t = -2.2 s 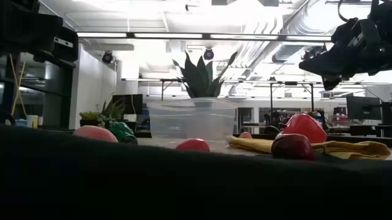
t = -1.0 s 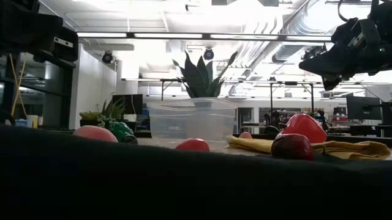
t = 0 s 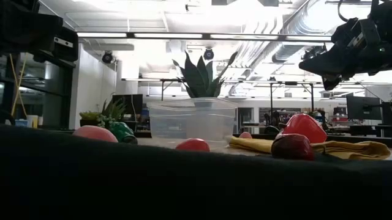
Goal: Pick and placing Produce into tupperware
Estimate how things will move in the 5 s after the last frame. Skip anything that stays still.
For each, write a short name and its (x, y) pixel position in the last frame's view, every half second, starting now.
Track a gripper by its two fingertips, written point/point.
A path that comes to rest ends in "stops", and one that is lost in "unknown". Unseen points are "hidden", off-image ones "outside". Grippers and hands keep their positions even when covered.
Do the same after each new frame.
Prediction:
robot's left gripper: (64, 25)/(64, 25) (66, 25)/(65, 25) (81, 27)/(80, 27) (93, 38)/(93, 38) stops
robot's right gripper: (299, 67)/(299, 67) (299, 67)/(299, 67) (297, 62)/(297, 62) outside (290, 12)/(290, 12) (280, 29)/(280, 32) (279, 65)/(279, 68) (301, 101)/(300, 106) (298, 115)/(295, 115) (295, 128)/(292, 127) (293, 127)/(290, 126)

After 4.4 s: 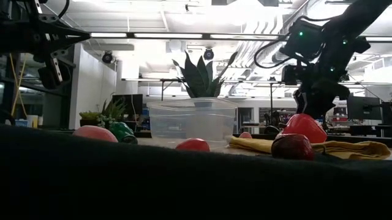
robot's right gripper: (299, 128)/(295, 127) (293, 127)/(290, 126) (294, 123)/(289, 122) (295, 134)/(288, 133) (295, 139)/(288, 139) (295, 140)/(289, 139) (294, 139)/(288, 139) (292, 139)/(286, 138) (295, 142)/(289, 141) (296, 146)/(289, 144) (296, 146)/(290, 145)

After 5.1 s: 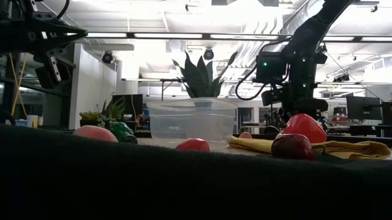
orange toy carrot: hidden hidden (291, 76) (282, 34) hidden hidden hidden hidden (194, 31) (192, 49) (195, 68)
robot's left gripper: (89, 35)/(89, 35) (89, 35)/(89, 35) (89, 36)/(89, 35) (92, 38)/(92, 37) (94, 38)/(94, 38) (93, 38)/(93, 38) (88, 35)/(88, 35) (84, 33)/(84, 33) (76, 31)/(76, 31) stops
robot's right gripper: (296, 146)/(291, 145) (299, 126)/(296, 127) (289, 75)/(289, 85) (279, 14)/(275, 34) outside outside outside outside (192, 33)/(198, 42) (187, 48)/(194, 55) (192, 71)/(197, 76)

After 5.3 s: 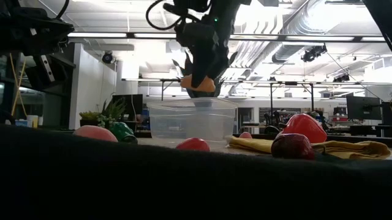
orange toy carrot: (198, 83) (199, 90) (200, 92) (200, 99) (197, 107) (196, 119) (194, 130) (193, 135) stops
robot's right gripper: (196, 88)/(202, 91) (195, 95)/(204, 97) (194, 95)/(206, 98) (190, 102)/(204, 106) (189, 108)/(204, 112) (191, 109)/(207, 112) (190, 108)/(208, 112) (188, 105)/(206, 109) (195, 75)/(212, 81) (219, 46)/(236, 52) (259, 13)/(276, 21)

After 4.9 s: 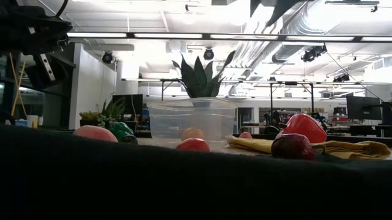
robot's left gripper: (74, 29)/(74, 29) outside outside outside outside outside outside outside (146, 21)/(146, 21) (132, 25)/(132, 25) (125, 28)/(125, 24)
robot's right gripper: (250, 20)/(267, 28) (273, 5)/(288, 11) outside outside outside outside outside outside outside/(248, 2) outside/(250, 5) outside/(252, 7)

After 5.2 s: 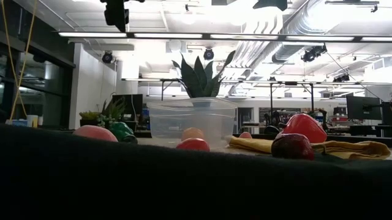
robot's left gripper: (121, 30)/(121, 22) (109, 34)/(110, 25) (101, 52)/(104, 44) (101, 74)/(109, 64) (98, 92)/(113, 84) (101, 97)/(111, 90) (101, 97)/(109, 90) (89, 97)/(92, 92) (97, 65)/(102, 59) (91, 51)/(99, 47) (86, 63)/(96, 61)

